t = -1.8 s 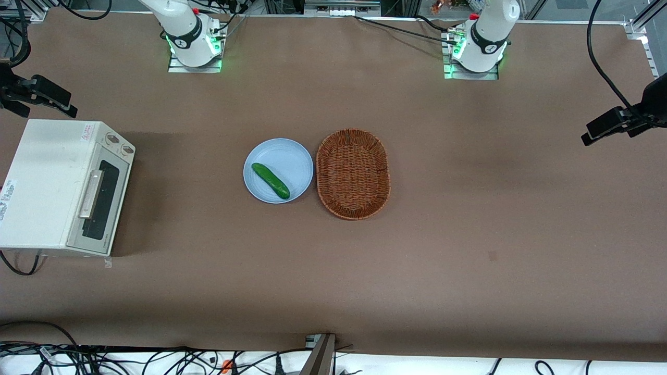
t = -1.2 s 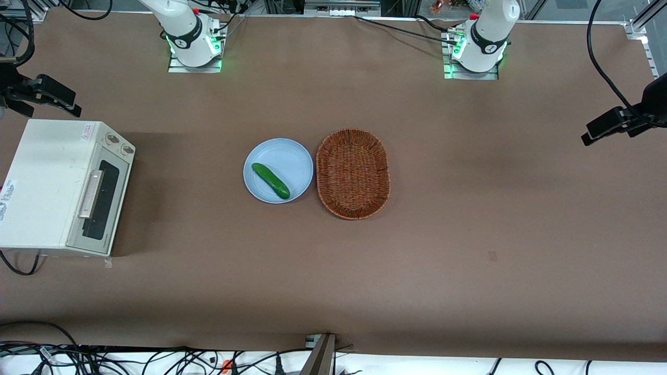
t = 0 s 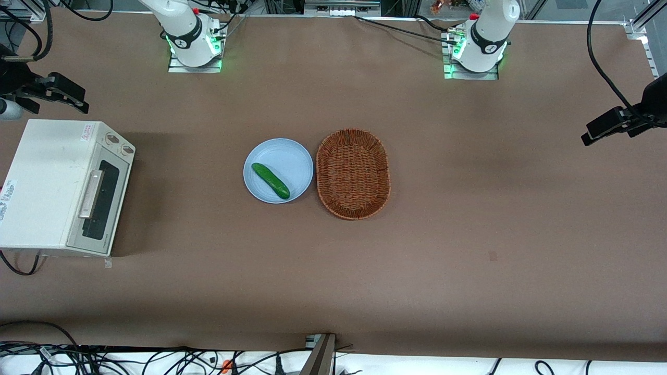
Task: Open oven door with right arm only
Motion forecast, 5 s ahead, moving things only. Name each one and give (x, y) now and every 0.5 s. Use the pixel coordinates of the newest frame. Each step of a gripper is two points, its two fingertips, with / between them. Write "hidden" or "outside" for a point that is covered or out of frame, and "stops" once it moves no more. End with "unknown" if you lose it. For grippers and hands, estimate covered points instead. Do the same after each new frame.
gripper: (40, 111)/(85, 110) (83, 118)/(122, 117) (128, 151)/(138, 150) (121, 170)/(122, 169) (100, 180)/(100, 180) (92, 188)/(92, 188) (94, 188)/(94, 188) (94, 188)/(94, 188) (102, 186)/(102, 186) (101, 183)/(101, 183) (88, 185)/(89, 184)

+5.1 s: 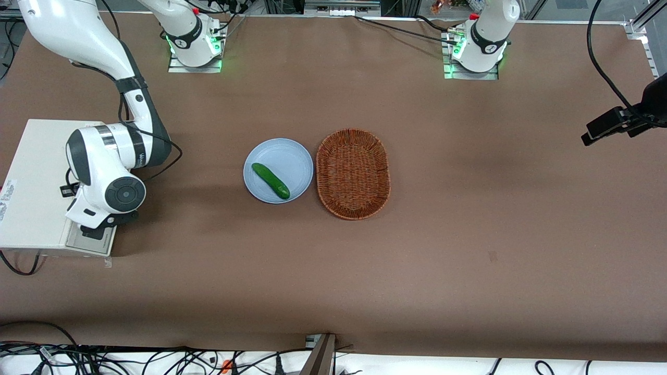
oven door with glass window: (100, 201) (100, 201) (103, 201) (108, 201) (122, 202) (134, 205) (139, 207) (144, 209) stops
gripper: (85, 185)/(86, 185) (86, 186)/(87, 186) (94, 186)/(94, 186) (106, 188)/(107, 188) (131, 193)/(131, 193) (159, 202)/(159, 202) (172, 208)/(172, 208) (173, 207)/(173, 207) (178, 201)/(179, 201) (184, 203)/(184, 203) (152, 201)/(152, 201)

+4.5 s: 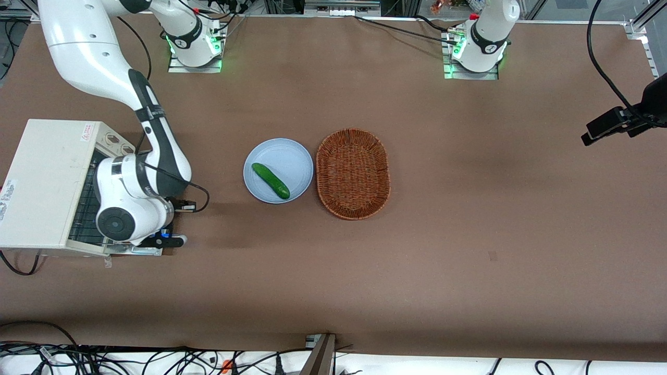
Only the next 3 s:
gripper: (183, 203)/(184, 203) (151, 200)/(151, 201) (99, 160)/(100, 160) (59, 118)/(81, 119) (26, 96)/(69, 99) (11, 94)/(56, 98) (11, 103)/(56, 106)

